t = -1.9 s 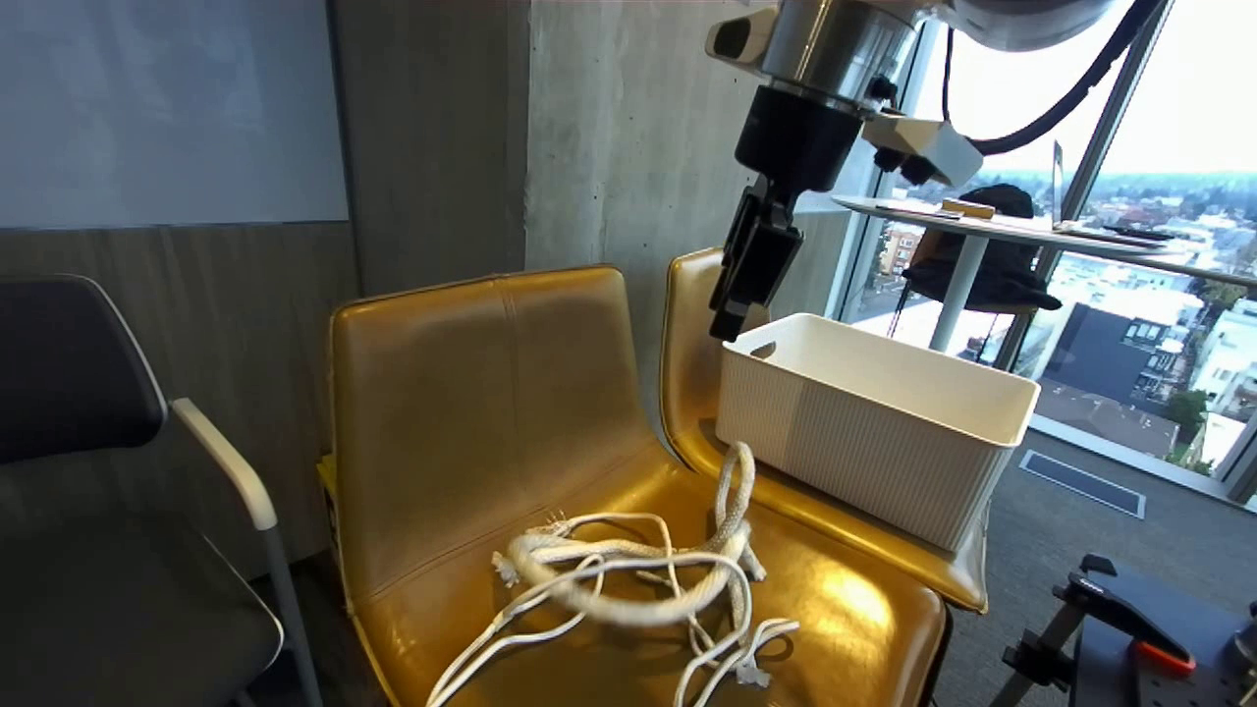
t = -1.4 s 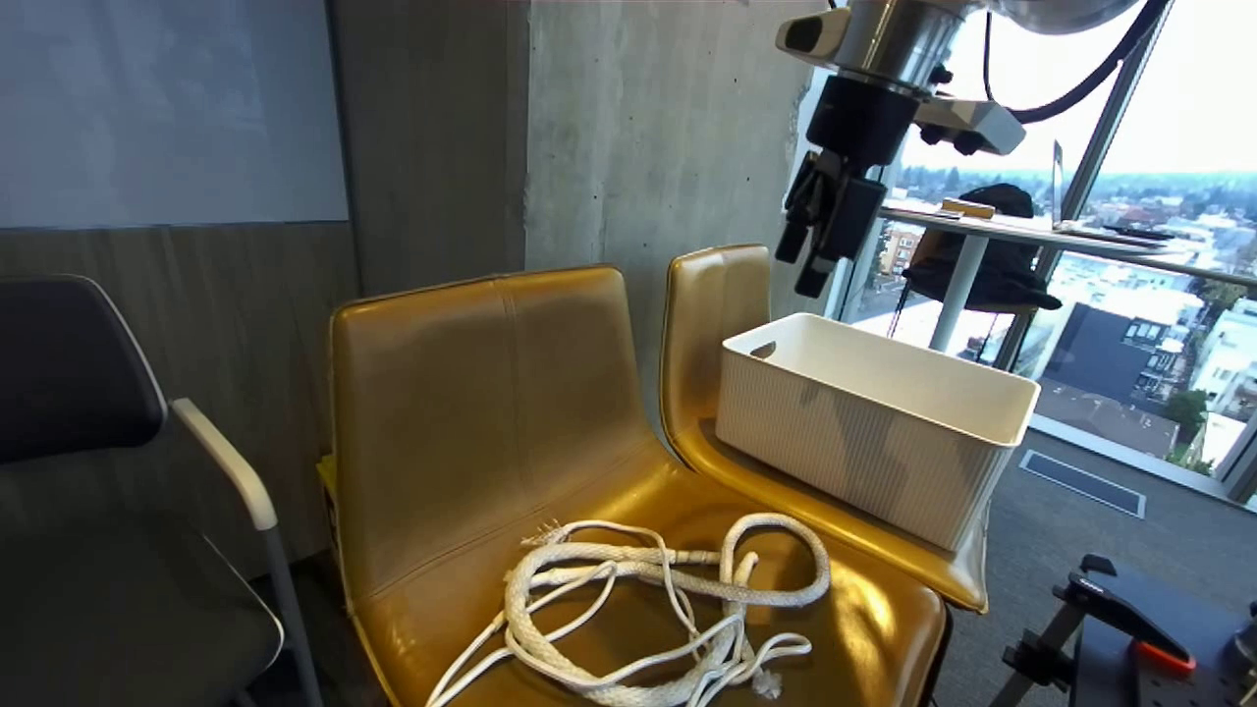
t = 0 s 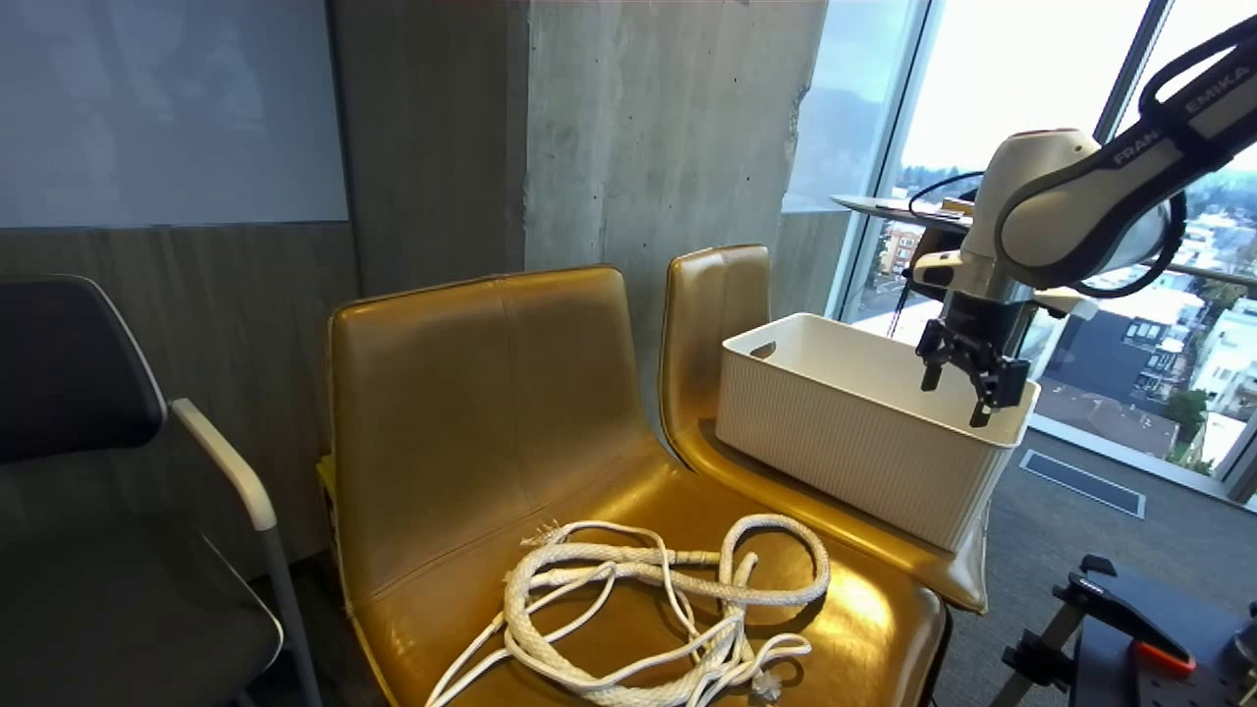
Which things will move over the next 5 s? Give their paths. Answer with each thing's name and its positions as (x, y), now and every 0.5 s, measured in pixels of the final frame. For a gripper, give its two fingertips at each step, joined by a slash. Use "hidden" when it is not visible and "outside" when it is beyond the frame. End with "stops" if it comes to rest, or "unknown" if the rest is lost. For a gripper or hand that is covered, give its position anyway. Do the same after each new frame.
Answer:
short thin white rope: hidden hidden hidden hidden hidden hidden hidden (842, 335) (796, 231) (745, 179) (725, 269)
gripper: (931, 391)/(977, 424) (929, 416)/(978, 449) (921, 444)/(970, 475) (919, 468)/(966, 498) (932, 478)/(954, 491) (934, 476)/(934, 477) (910, 410)/(910, 410) (897, 294)/(897, 294) (853, 119)/(853, 119) outside (829, 92)/(829, 92)

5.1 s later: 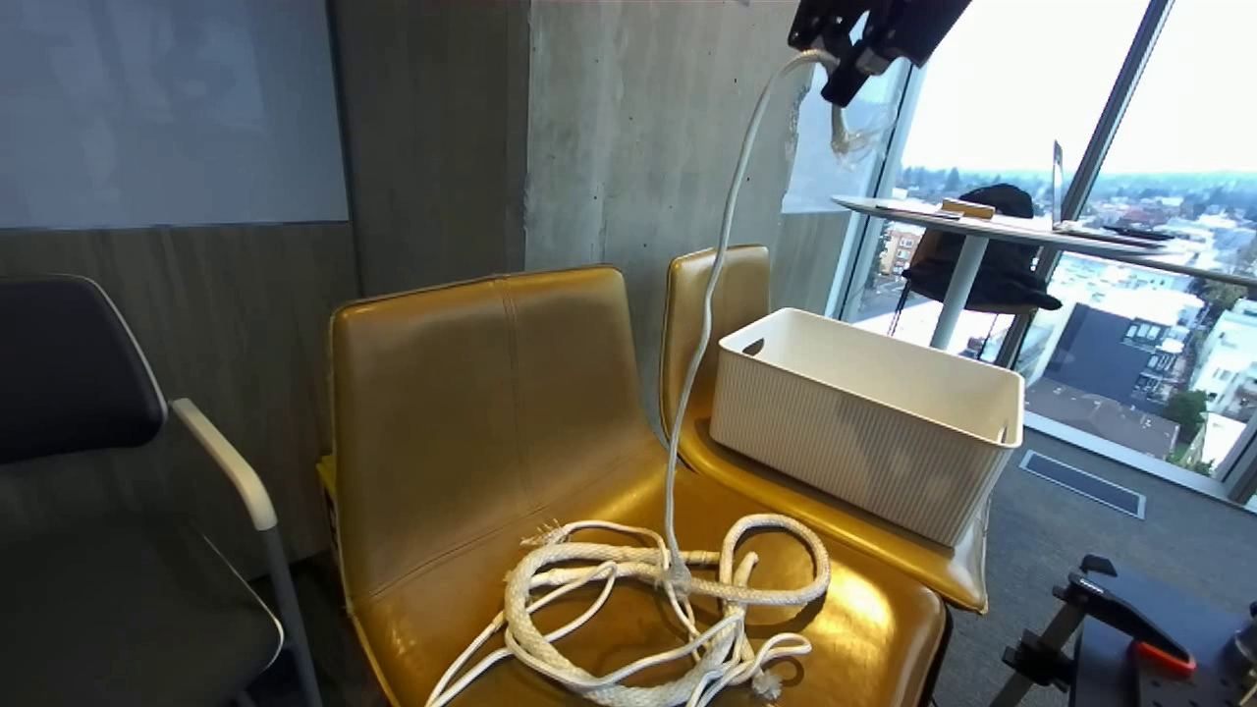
short thin white rope: (723, 281) (720, 367) (691, 444) (667, 494) (644, 545) stops
gripper: (831, 111)/(831, 111) (809, 238)/(809, 238) (766, 341)/(766, 341) (725, 391)/(733, 400) (730, 345)/(762, 375) (733, 336)/(773, 372) (733, 336)/(773, 372) (733, 336)/(773, 372) (727, 368)/(776, 415) (725, 482)/(788, 560) (690, 539)/(752, 631)

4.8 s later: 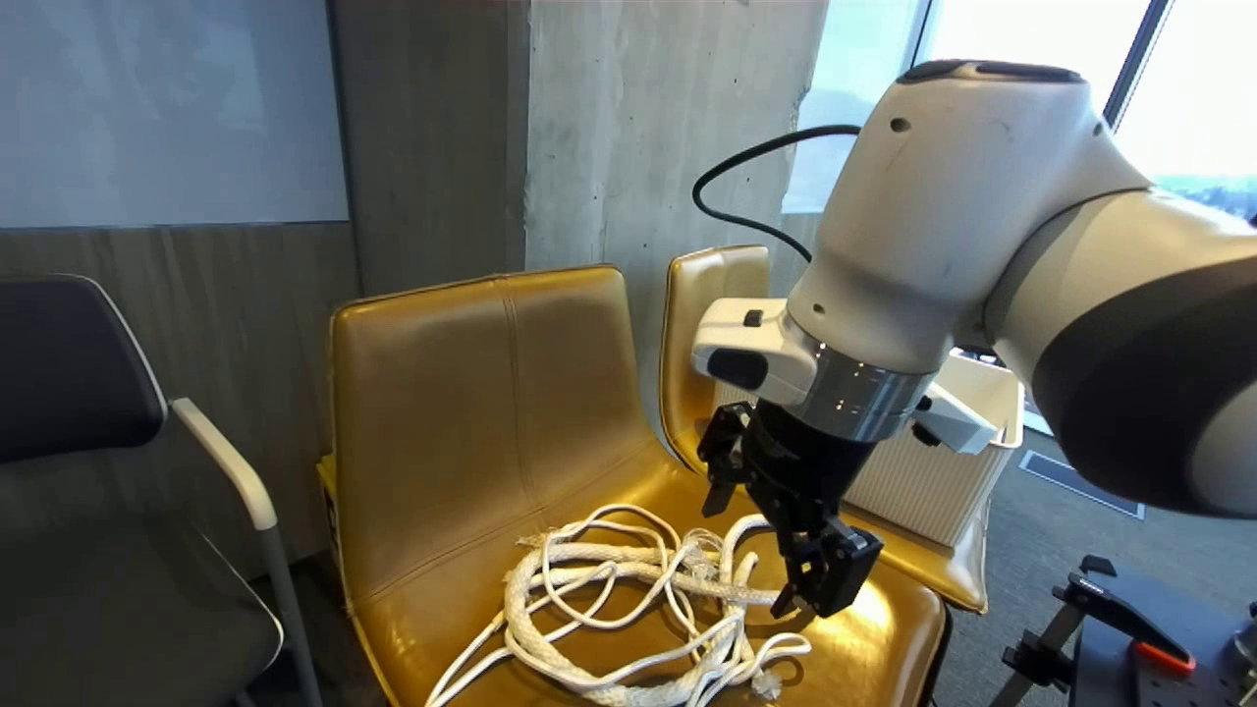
short thin white rope: (640, 552) (640, 552) (641, 552) (644, 552) (645, 552) (648, 552) (649, 551) (669, 542) (709, 522) (725, 495) (725, 495)
thick white rope: (607, 634) (607, 634) (608, 635) (611, 636) (611, 637) (616, 639) (632, 608) (681, 485) (757, 295) (847, 147) (865, 111)
long thin white rope: (609, 636) (609, 636) (609, 636) (609, 636) (610, 637) (613, 640) (621, 638) (642, 578) (678, 458) (742, 347) (794, 306)
gripper: (713, 514)/(777, 603) (659, 571)/(711, 659) (658, 594)/(704, 671) (673, 631)/(728, 705) (686, 658)/(719, 705) outside (725, 670)/(726, 670) (736, 454)/(737, 454) (801, 201)/(801, 201) (890, 25)/(891, 25) outside

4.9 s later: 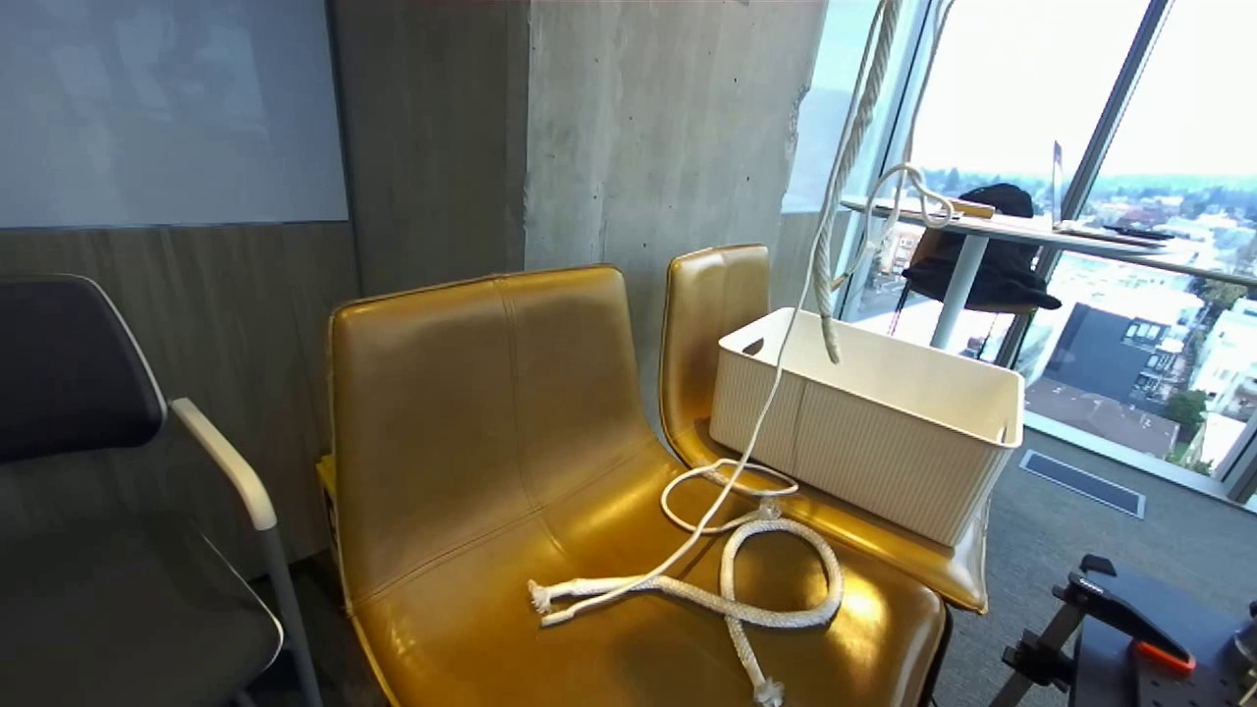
thick white rope: (860, 114) (897, 95) (886, 147) (871, 204) (966, 211) (962, 292) (921, 355) (888, 387) hidden hidden hidden
long thin white rope: (790, 308) (823, 288) (807, 319) (787, 353) (819, 362) (799, 394) (776, 418) (757, 435) (751, 442) stops
gripper: outside outside outside (897, 130)/(897, 130) (1031, 91)/(1031, 92) (993, 268)/(993, 268) (958, 340)/(958, 340) (913, 368)/(913, 369) (905, 351)/(905, 352) (887, 351)/(880, 374) (832, 288)/(817, 336)

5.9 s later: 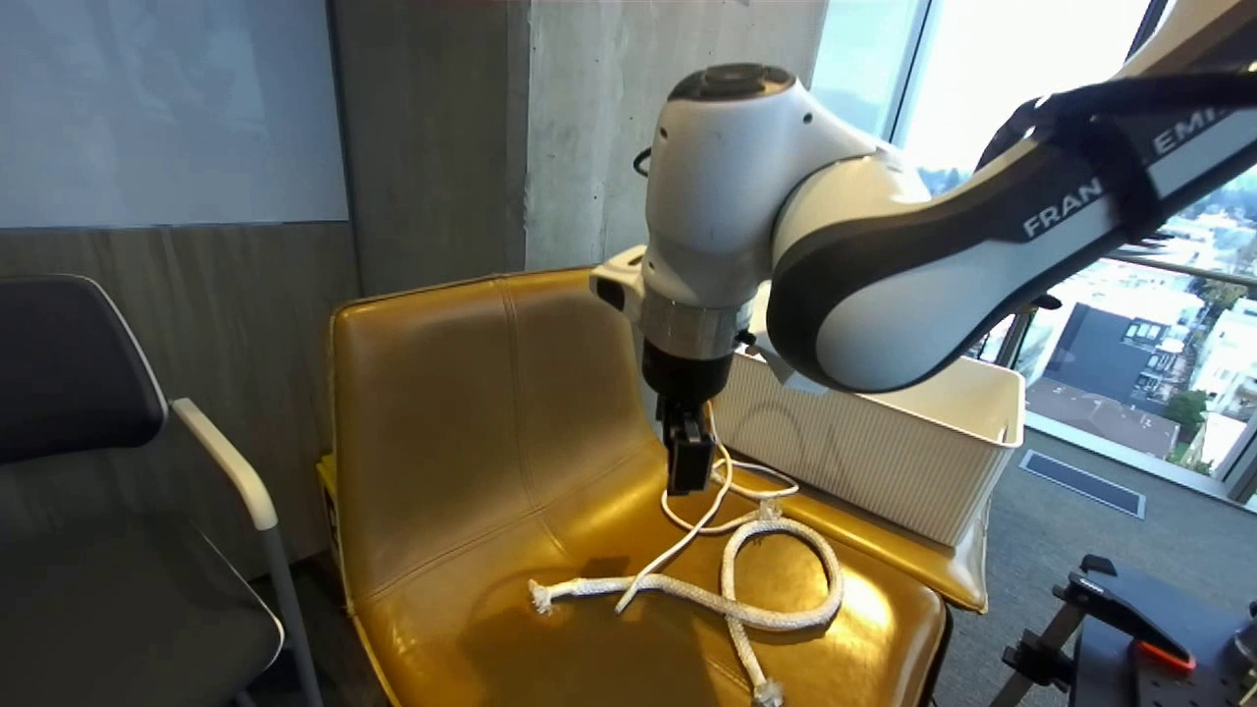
short thin white rope: (725, 495) (725, 495) (725, 495) (722, 496) (709, 517) (714, 523) (746, 464) (811, 381) (879, 297) (899, 241) (902, 220)
thick frayed white rope: (723, 597) (723, 597) (723, 597) (715, 596) (693, 607) (687, 618) (715, 519) (814, 384) (925, 260) (939, 191) (933, 170)
long thin white rope: (746, 448) (746, 448) (746, 448) (743, 448) (725, 460) (717, 464) (746, 416) (804, 343) (868, 272) (893, 235) (891, 222)
gripper: (665, 419)/(676, 487) (696, 483)/(734, 537) (699, 510)/(747, 554) (696, 522)/(734, 554) (699, 561)/(708, 569) (698, 576)/(703, 581) (744, 439)/(748, 444) (868, 243)/(872, 248) (970, 93)/(972, 97) (980, 26)/(981, 29) outside

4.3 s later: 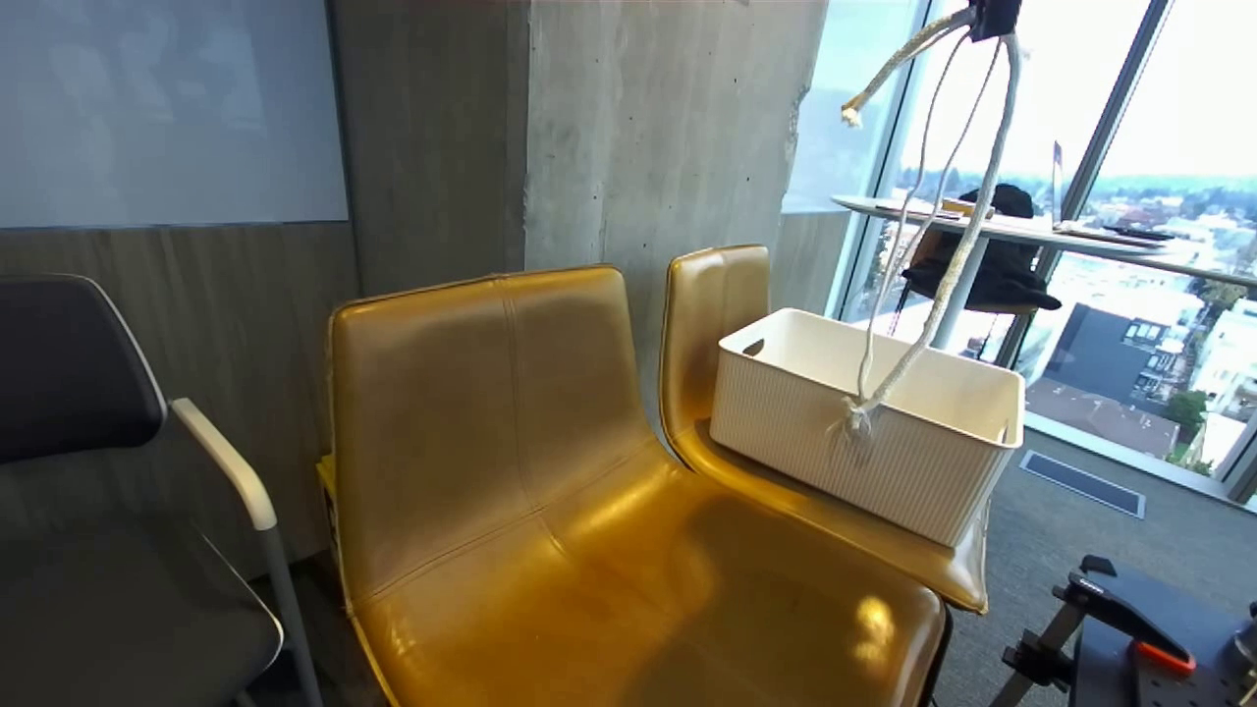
short thin white rope: (898, 247) (901, 227) (905, 207) (877, 286) (895, 347) hidden hidden hidden hidden hidden hidden
thick frayed white rope: (941, 198) (935, 177) (930, 156) (878, 233) (891, 315) hidden hidden hidden hidden hidden hidden
long thin white rope: (894, 240) (892, 227) (890, 214) (824, 287) (829, 338) hidden hidden hidden hidden hidden hidden
gripper: (980, 43)/(982, 46) outside outside/(964, 1) (882, 149)/(883, 152) (900, 249)/(901, 253) (924, 294)/(925, 303) (878, 305)/(879, 342) (867, 319)/(857, 367) (866, 315)/(854, 363) (870, 315)/(857, 357) (890, 328)/(876, 359)

